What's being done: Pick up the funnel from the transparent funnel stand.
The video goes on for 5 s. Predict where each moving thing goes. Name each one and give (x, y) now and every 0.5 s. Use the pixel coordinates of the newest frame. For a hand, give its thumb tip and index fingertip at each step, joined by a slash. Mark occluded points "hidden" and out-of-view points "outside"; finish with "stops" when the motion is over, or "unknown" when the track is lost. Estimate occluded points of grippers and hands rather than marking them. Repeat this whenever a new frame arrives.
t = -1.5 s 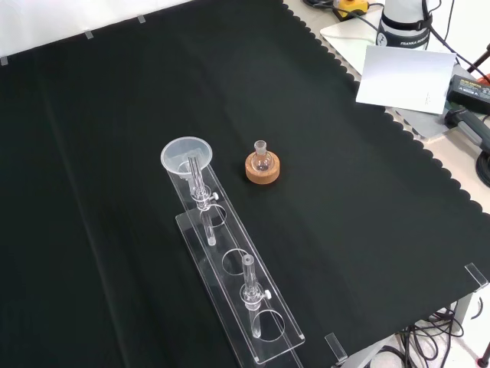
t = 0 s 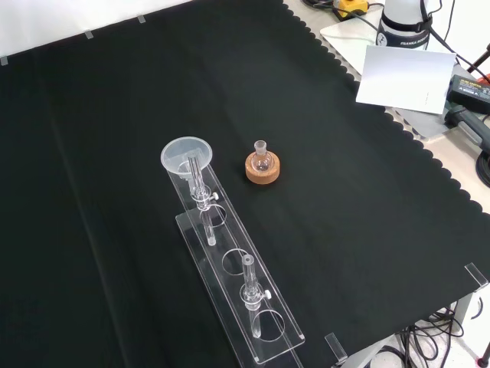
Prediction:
five-fingered robot hand: outside outside outside (220, 79)/(147, 66) (221, 107)/(145, 99) (221, 134)/(142, 133) (222, 153)/(142, 154) (221, 161)/(142, 164) (222, 168)/(143, 171) (226, 163)/(147, 165) (228, 162)/(149, 164)

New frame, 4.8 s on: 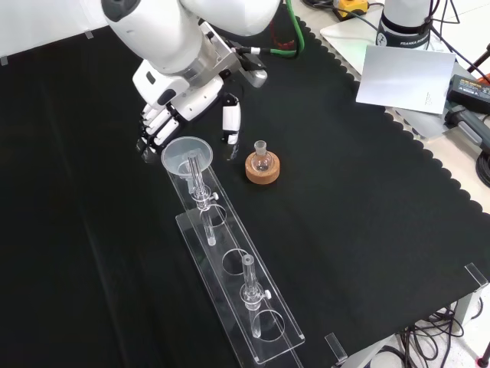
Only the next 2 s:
translucent plastic funnel: (188, 158) (188, 158) (188, 159) (192, 156) (198, 140)
five-fingered robot hand: (229, 159)/(149, 161) (228, 167)/(148, 169) (227, 173)/(147, 177) (226, 170)/(155, 169) (228, 159)/(162, 147)

